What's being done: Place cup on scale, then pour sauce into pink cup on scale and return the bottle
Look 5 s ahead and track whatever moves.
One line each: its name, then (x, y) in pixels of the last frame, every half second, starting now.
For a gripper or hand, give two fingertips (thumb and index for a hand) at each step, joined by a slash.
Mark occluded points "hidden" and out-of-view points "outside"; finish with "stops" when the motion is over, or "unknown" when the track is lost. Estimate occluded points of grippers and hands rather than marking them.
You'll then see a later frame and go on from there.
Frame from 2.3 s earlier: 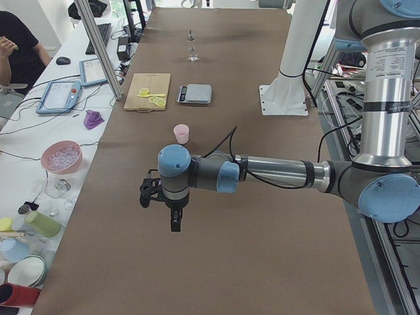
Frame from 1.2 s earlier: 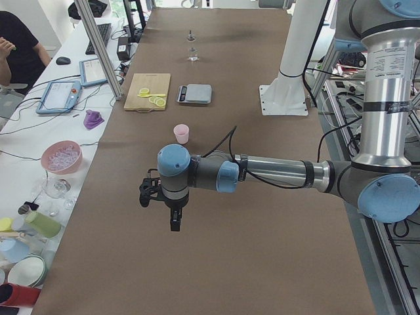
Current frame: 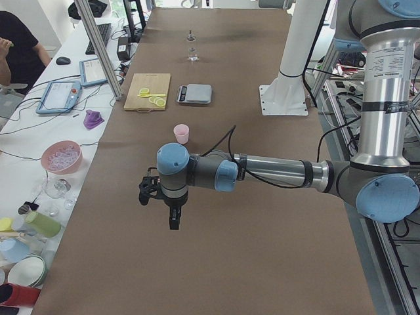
robot's left gripper: (176, 226)/(178, 202) (176, 225)/(178, 202) (176, 225)/(179, 202) (175, 224)/(178, 201) (164, 209)/(169, 187) (157, 167)/(162, 150) (170, 145)/(172, 131) (181, 142)/(181, 128) (182, 142)/(183, 129) (181, 143)/(182, 132) (181, 140)/(182, 135)

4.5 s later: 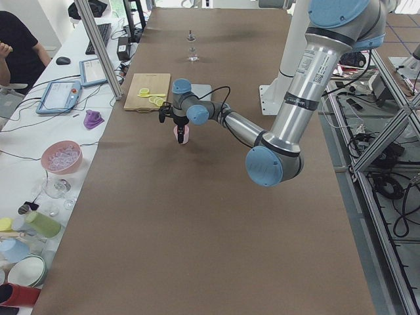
pink cup: (182, 134) (182, 134) (182, 132) (174, 120) (177, 107) (183, 93) (189, 80) (193, 82) (196, 84) stops
hand on the left: (9, 47)/(12, 49) (6, 45)/(8, 47) (3, 43)/(5, 45) (3, 43)/(5, 45) (5, 43)/(7, 45) (7, 43)/(10, 45) (9, 43)/(12, 45) (9, 43)/(12, 45) (9, 48)/(12, 50) (8, 55)/(12, 58) (8, 59)/(12, 61)
robot's left gripper: (181, 143)/(182, 132) (181, 140)/(182, 135) (182, 136)/(182, 136) (174, 126)/(174, 126) (175, 104)/(175, 103) (187, 86)/(186, 86) (191, 83)/(191, 82) (196, 84)/(196, 84) (199, 86)/(199, 85) (199, 87)/(199, 87) (200, 89)/(197, 83)

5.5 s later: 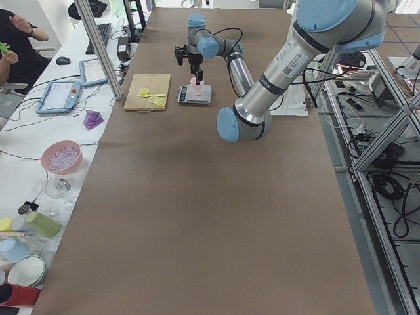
hand on the right: (14, 16)/(10, 17) (9, 14)/(6, 16) (4, 13)/(3, 15) (1, 11)/(0, 14) outside outside outside outside outside (4, 30)/(1, 31) (1, 20)/(0, 23)
robot's left gripper: (198, 85)/(193, 74) (190, 91)/(187, 79) (187, 98)/(184, 86) (187, 101)/(185, 89) (187, 103)/(185, 91) (187, 104)/(185, 92) (187, 105)/(184, 93) (186, 106)/(184, 94) (185, 108)/(183, 96) stops
robot's right gripper: (209, 4)/outside (208, 2)/outside (208, 4)/outside (210, 14)/(208, 10) (214, 25)/(211, 20) (212, 29)/(210, 23) (211, 38)/(208, 31) (209, 40)/(207, 32) (207, 45)/(205, 37) (207, 47)/(204, 40) (205, 49)/(202, 41)

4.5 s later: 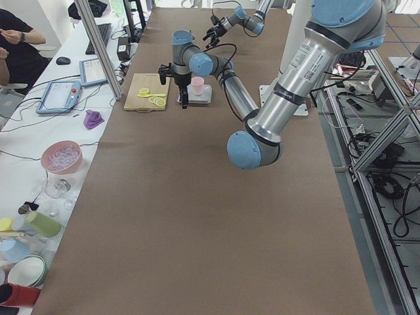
hand on the right: (4, 31)/(1, 31) (2, 21)/(0, 24) outside outside outside outside (5, 23)/(1, 24) outside outside outside outside
robot's right gripper: (207, 47)/(204, 39) (205, 49)/(202, 41) (202, 49)/(199, 40) (199, 49)/(196, 41) (197, 48)/(194, 40) (196, 49)/(193, 41) (195, 50)/(192, 42) stops

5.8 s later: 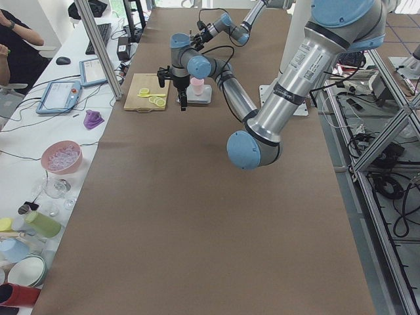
clear glass sauce bottle: (192, 48) (187, 39) (185, 32) (192, 38) (197, 44) (197, 47) (196, 51) (195, 53) (194, 53) stops
hand on the left: (5, 47)/(9, 51) (5, 47)/(9, 51) (5, 46)/(9, 50) (6, 45)/(11, 49) (8, 44)/(12, 47) (6, 42)/(10, 44) (5, 40)/(8, 42) stops
robot's left gripper: (183, 111)/(181, 99) (183, 111)/(181, 99) (182, 112)/(180, 100) (182, 114)/(179, 103) (182, 118)/(179, 106) (182, 124)/(179, 112) (181, 127)/(179, 114) (181, 127)/(178, 115) (181, 128)/(178, 116) (178, 131)/(176, 119) (178, 133)/(175, 121)
robot's right gripper: (191, 50)/(189, 45) (184, 39)/(183, 34) (183, 38)/(182, 30) (190, 46)/(189, 36) (195, 50)/(195, 39) (195, 54)/(195, 44) (194, 55)/(193, 45) (193, 57)/(192, 47) (190, 55)/(190, 45) stops

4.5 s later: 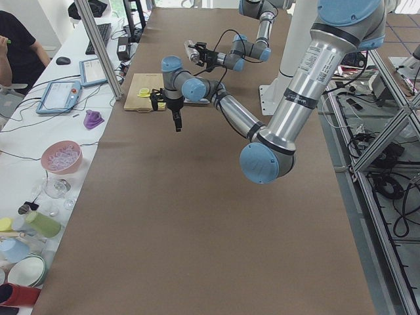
clear glass sauce bottle: (192, 53) (192, 53) (192, 52) (191, 52) (190, 52) (190, 55) (189, 52) (187, 47) (185, 42) (184, 40) (183, 38)
robot's left gripper: (179, 131)/(176, 118) (178, 133)/(175, 121) (177, 134)/(175, 121) (177, 135)/(174, 122) (176, 135)/(173, 122) (176, 136)/(173, 123) (175, 136)/(173, 123) (174, 135)/(172, 122) (172, 133)/(169, 120) (171, 130)/(168, 116) (171, 127)/(169, 113)
robot's right gripper: (188, 55)/(189, 45) (188, 55)/(188, 45) (187, 54)/(188, 45) (186, 53)/(187, 44) (185, 53)/(187, 43) (186, 58)/(187, 48) (186, 61)/(187, 51) (184, 54)/(185, 44) (181, 43)/(181, 34) (178, 36)/(179, 29) (180, 36)/(182, 31)

